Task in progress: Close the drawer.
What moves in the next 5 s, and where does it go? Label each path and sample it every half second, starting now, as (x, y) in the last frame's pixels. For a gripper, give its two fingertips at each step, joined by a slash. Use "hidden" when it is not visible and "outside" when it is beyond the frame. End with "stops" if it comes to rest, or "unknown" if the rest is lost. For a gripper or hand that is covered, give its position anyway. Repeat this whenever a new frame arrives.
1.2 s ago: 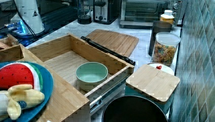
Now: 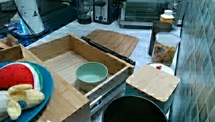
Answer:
wooden drawer with black handle: (81, 68) (81, 68) (81, 68) (81, 68) (81, 68) (81, 68) (75, 72) (67, 75) (56, 82) (38, 92) (34, 94)
light green bowl: (92, 76) (92, 76) (92, 76) (92, 76) (92, 76) (92, 76) (85, 80) (77, 84) (72, 87) hidden hidden
black robot gripper: (116, 8)/(119, 8) (116, 27)/(119, 28) (116, 41)/(118, 42) (114, 47)/(116, 48) (112, 50)/(114, 51) (108, 51)/(111, 52) (102, 54)/(104, 55) (95, 57)/(97, 58) (85, 63)/(87, 65) (69, 73)/(72, 75) (66, 75)/(69, 77)

